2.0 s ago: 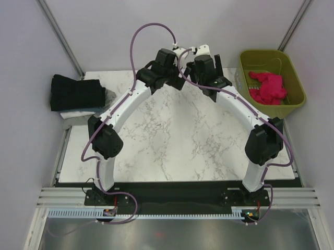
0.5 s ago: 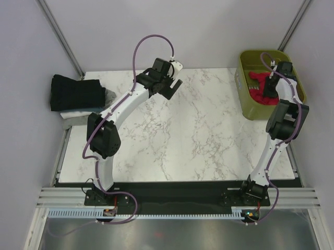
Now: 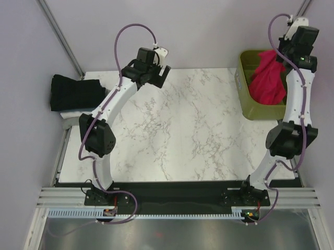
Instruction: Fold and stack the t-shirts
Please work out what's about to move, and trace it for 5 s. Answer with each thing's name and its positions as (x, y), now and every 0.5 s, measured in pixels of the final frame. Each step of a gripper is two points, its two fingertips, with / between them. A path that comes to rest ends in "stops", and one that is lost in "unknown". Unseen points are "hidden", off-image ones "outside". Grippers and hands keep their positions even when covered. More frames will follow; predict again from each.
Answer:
red t-shirt: (268, 81) (239, 46) (193, 138) (192, 140) (192, 140) (192, 139) (191, 139) (190, 139) (190, 139) (184, 131) (183, 106)
robot's left gripper: (148, 74)/(163, 81) (133, 71)/(150, 77) (135, 85)/(152, 94) (149, 120)/(159, 126) (153, 135)/(161, 138) (160, 140)/(160, 140) (155, 129)/(155, 129) (156, 129)/(156, 129) (156, 129)/(156, 129) (154, 95)/(154, 95) (136, 91)/(148, 98)
robot's right gripper: (280, 53)/(280, 53) (267, 3)/(267, 3) (221, 84)/(240, 75) (207, 131)/(220, 124) (204, 121)/(217, 115) (197, 124)/(207, 116) (181, 133)/(189, 123) (177, 134)/(184, 123) (183, 129)/(183, 129) (199, 92)/(199, 92) (228, 83)/(228, 83)

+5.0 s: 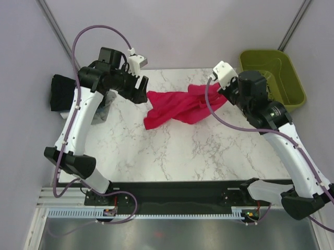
red t-shirt: (183, 105) (187, 112) (187, 112) (187, 112) (183, 102) (176, 98) (182, 106) (172, 119) (183, 83) (180, 121) (181, 126)
robot's left gripper: (135, 92)/(147, 100) (138, 116)/(146, 122) (144, 122)/(150, 130) (152, 121)/(152, 122) (145, 84)/(145, 84) (116, 61)/(116, 61) (104, 69)/(104, 69) (123, 76)/(123, 76) (112, 60)/(112, 60) (110, 90)/(123, 104) (125, 105)/(135, 111)
robot's right gripper: (229, 86)/(229, 86) (220, 109)/(220, 109) (221, 109)/(221, 109) (220, 108)/(220, 108) (229, 89)/(229, 89) (245, 61)/(245, 61) (257, 70)/(257, 70) (221, 79)/(221, 79) (236, 56)/(236, 56) (217, 95)/(232, 87) (209, 97)/(222, 92)

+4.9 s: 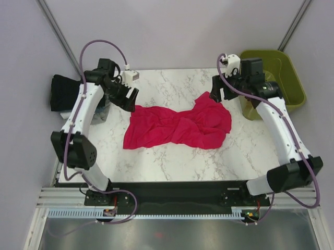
robot's left gripper: (123, 104)/(134, 110) (126, 109)/(135, 114) (131, 133)/(137, 139) (130, 138)/(136, 143) (127, 133)/(133, 137) (127, 132)/(134, 136) (125, 131)/(132, 135) (123, 132)/(130, 136) stops
robot's right gripper: (210, 96)/(223, 91) (207, 112)/(217, 106) (205, 148)/(209, 135) (175, 138)/(177, 128) (169, 150)/(170, 141) (172, 145)/(173, 140) (176, 138)/(176, 138) (175, 130)/(178, 119) (176, 142)/(178, 133) (174, 144)/(175, 137) (174, 140)/(174, 140)

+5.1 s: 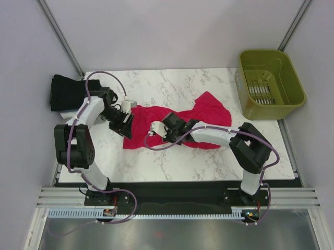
red t-shirt: (181, 126) (180, 124) (180, 123) (180, 123) (189, 111) (215, 105) (227, 111) (222, 115) (222, 116) (217, 117) (191, 119)
robot's left gripper: (124, 135)/(131, 138) (124, 135)/(131, 138) (124, 145)/(132, 147) (130, 144)/(130, 144) (123, 84)/(123, 84) (109, 72)/(111, 73) (138, 103)/(144, 104) (177, 108)/(182, 111) (183, 108)/(188, 112) (183, 114)/(183, 114) (153, 110)/(155, 113)
robot's right gripper: (174, 140)/(174, 140) (175, 118)/(175, 118) (191, 103)/(191, 103) (201, 96)/(201, 96) (227, 75)/(227, 75) (259, 50)/(259, 50) (240, 68)/(240, 68) (232, 81)/(232, 81) (237, 85)/(237, 85) (238, 87)/(238, 87) (233, 89)/(233, 89)

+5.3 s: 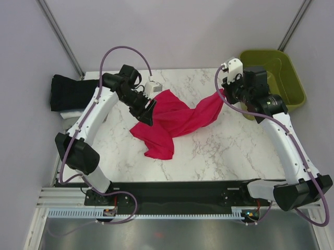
red t-shirt: (173, 121) (173, 121) (173, 122) (173, 122) (173, 122) (173, 122) (173, 122) (173, 122) (173, 122) (173, 122) (179, 109)
robot's left gripper: (147, 119)/(152, 125) (136, 130)/(142, 134) (142, 127)/(147, 131) (144, 130)/(149, 134) (145, 138)/(150, 143) (146, 135)/(151, 140) (146, 133)/(151, 138) (147, 134)/(151, 137) (147, 134)/(149, 135) (147, 135)/(147, 135) (139, 95)/(139, 95)
robot's right gripper: (223, 92)/(223, 92) (223, 94)/(223, 94) (223, 95)/(223, 95) (223, 95)/(223, 95) (224, 97)/(224, 97) (224, 99)/(224, 99) (225, 99)/(225, 99) (225, 100)/(225, 100) (226, 101)/(226, 101) (227, 100)/(227, 100) (244, 86)/(244, 86)

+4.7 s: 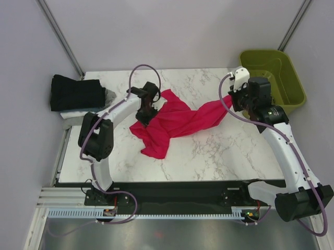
red t-shirt: (174, 121) (182, 102) (188, 84) (207, 95) (272, 150) (224, 138) (217, 138) stops
robot's left gripper: (146, 127)/(146, 127) (133, 74)/(133, 74) (104, 49)/(104, 49) (63, 55)/(63, 55) (84, 60)/(84, 60) (146, 109)/(150, 114) (168, 120)/(170, 126) (196, 144)/(198, 151) (213, 152)/(218, 155) (220, 162)/(227, 164) (216, 165)/(223, 167)
robot's right gripper: (232, 98)/(232, 98) (254, 74)/(254, 74) (277, 47)/(277, 47) outside (306, 47)/(306, 47) (247, 53)/(247, 53) (226, 66)/(226, 66) (231, 66)/(231, 66) (234, 64)/(234, 64) (235, 63)/(235, 63) (235, 66)/(235, 66)

